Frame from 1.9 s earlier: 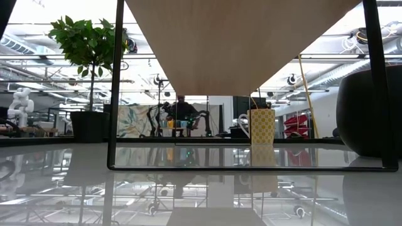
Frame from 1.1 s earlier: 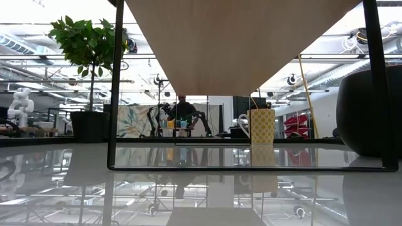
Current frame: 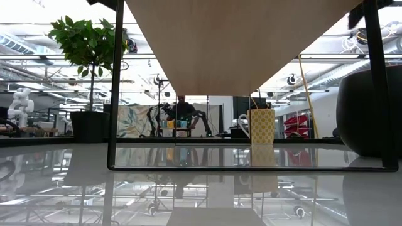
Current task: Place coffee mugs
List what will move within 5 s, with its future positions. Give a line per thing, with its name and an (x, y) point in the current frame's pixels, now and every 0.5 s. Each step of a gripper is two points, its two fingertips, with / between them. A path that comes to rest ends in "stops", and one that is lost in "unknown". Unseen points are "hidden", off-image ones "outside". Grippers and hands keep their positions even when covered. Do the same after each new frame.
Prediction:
black mug: (379, 112) (379, 112) (379, 112) (378, 112) (372, 104) (356, 63) hidden hidden hidden hidden hidden
robot's left gripper: (120, 12)/(119, 7) (125, 17)/(124, 13) (123, 16)/(123, 10) (122, 15)/(122, 8) (121, 14)/(121, 8) (121, 15)/(122, 8) (124, 18)/(125, 12) (124, 18)/(126, 13) (124, 17)/(125, 12) stops
robot's right gripper: (329, 16)/(346, 28) (369, 20)/(387, 29) outside outside outside (395, 63)/(399, 65) outside outside (296, 13)/(296, 16) (275, 27)/(275, 31) (291, 32)/(290, 35)

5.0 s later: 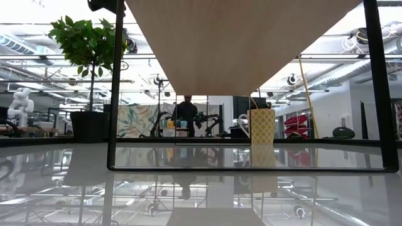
robot's left gripper: (123, 16)/(123, 10) (122, 13)/(122, 7) (121, 13)/(121, 6) (122, 13)/(121, 6) (122, 13)/(122, 7) (121, 13)/(122, 7) (120, 11)/(121, 4) outside outside outside (40, 31)/(44, 25)
robot's right gripper: (291, 32)/(290, 35) (294, 36)/(292, 39) (293, 42)/(291, 44) (290, 45)/(288, 47) (288, 47)/(285, 50) (296, 33)/(291, 40) (307, 2)/(303, 11) outside/(324, 1) outside/(352, 1) (368, 10)/(367, 23) (348, 22)/(355, 34)

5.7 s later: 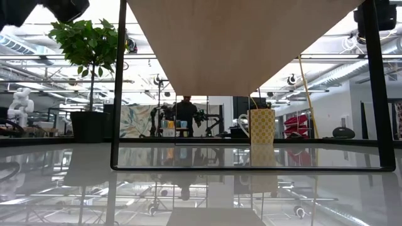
robot's left gripper: outside/(7, 28) outside outside outside (55, 24)/(56, 18) outside outside outside outside outside outside
robot's right gripper: (355, 23)/(358, 35) (392, 11)/(390, 26) (390, 12)/(386, 27) (388, 12)/(385, 27) outside outside outside outside outside outside outside

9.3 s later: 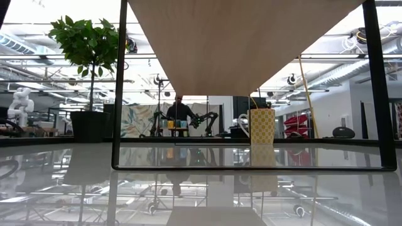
robot's left gripper: outside outside outside outside (155, 14)/(150, 12) (162, 18)/(149, 14) (166, 10)/(150, 7) outside outside outside outside
robot's right gripper: outside outside outside (297, 3)/(297, 4) (313, 15)/(313, 15) (309, 13)/(309, 13) (303, 22)/(303, 22) (307, 27)/(307, 27) (300, 18)/(300, 18) (306, 14)/(306, 14) (303, 41)/(303, 41)

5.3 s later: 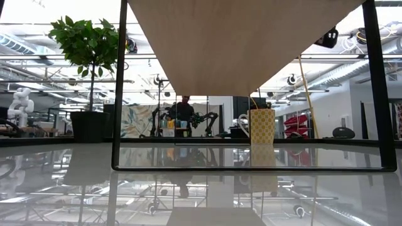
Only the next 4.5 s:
robot's left gripper: outside outside outside outside (147, 6)/outside (144, 14)/(150, 9) (151, 23)/(160, 16) (147, 16)/(158, 8) (146, 14)/(158, 5) (146, 13)/(157, 3)
robot's right gripper: (294, 43)/(294, 43) (296, 42)/(296, 42) (275, 44)/(275, 44) (252, 42)/(252, 42) (247, 47)/(247, 47) (256, 58)/(256, 58) (262, 78)/(262, 79) (261, 93)/(260, 92) (264, 110)/(262, 109) (266, 120)/(266, 119)

